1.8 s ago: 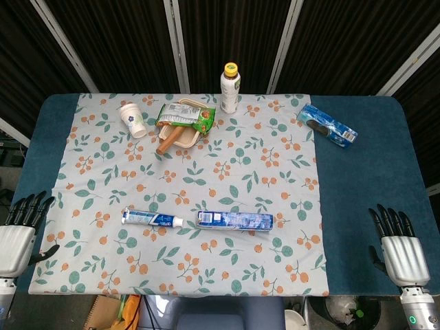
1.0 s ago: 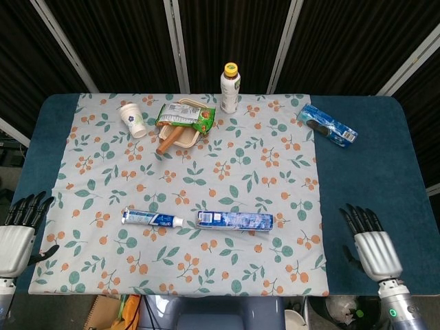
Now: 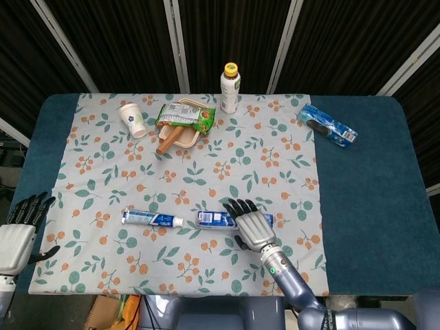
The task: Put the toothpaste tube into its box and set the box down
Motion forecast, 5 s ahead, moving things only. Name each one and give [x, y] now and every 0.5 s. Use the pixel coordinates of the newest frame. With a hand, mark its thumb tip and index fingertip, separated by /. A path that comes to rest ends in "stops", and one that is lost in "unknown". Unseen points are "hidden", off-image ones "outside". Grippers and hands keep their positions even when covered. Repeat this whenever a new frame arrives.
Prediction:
blue and white toothpaste tube: [152, 219] [152, 219] [152, 219] [152, 219] [152, 219] [152, 219] [152, 217] [153, 207] [175, 183] [200, 183] [217, 191]
blue toothpaste box: [234, 221] [236, 223] [236, 225] [261, 219] [278, 221] [280, 220] [280, 220] [279, 219] [269, 217] [267, 215] [271, 213]
left robot hand: [59, 245]/[55, 197] [59, 245]/[54, 197] [60, 246]/[55, 198] [80, 239]/[84, 195] [117, 225]/[124, 196] [137, 225]/[144, 200] [139, 223]/[146, 203] [142, 213]/[149, 197] [160, 189]/[172, 172] [185, 188]/[200, 172] [201, 195]/[216, 180]
right robot hand: [236, 236]/[223, 204] [236, 233]/[230, 213] [235, 234]/[230, 214] [265, 230]/[261, 209] [281, 230]/[278, 210] [284, 229]/[281, 208] [284, 229]/[281, 207] [283, 228]/[280, 206] [274, 227]/[271, 205] [272, 226]/[269, 204] [275, 224]/[273, 202]

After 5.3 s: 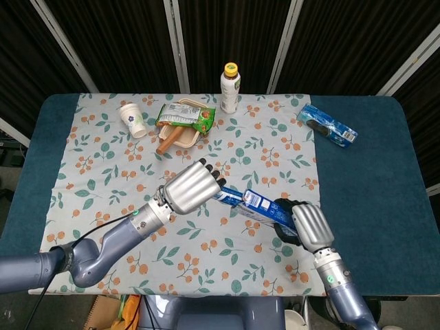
blue and white toothpaste tube: [225, 195] [247, 196] [268, 195] [281, 185] [290, 172] [328, 151] [372, 128] hidden hidden hidden hidden
blue toothpaste box: [274, 213] [276, 212] [291, 206] [300, 198] [305, 190] [333, 172] [369, 152] [377, 148] [370, 160] [307, 209] [267, 229]
left robot hand: [209, 198]/[223, 184] [239, 205]/[255, 191] [274, 211]/[289, 196] [294, 216]/[313, 198] [275, 212]/[292, 198] [185, 211]/[196, 191] [94, 225]/[102, 195] [91, 243]/[99, 212] stops
right robot hand: [276, 223]/[275, 201] [278, 221]/[277, 199] [288, 213]/[290, 189] [300, 210]/[303, 180] [305, 204]/[314, 175] [329, 181]/[347, 161] [363, 161]/[388, 145] [371, 160]/[396, 141] [363, 167]/[387, 155] [305, 216]/[313, 195] [268, 237]/[265, 213]

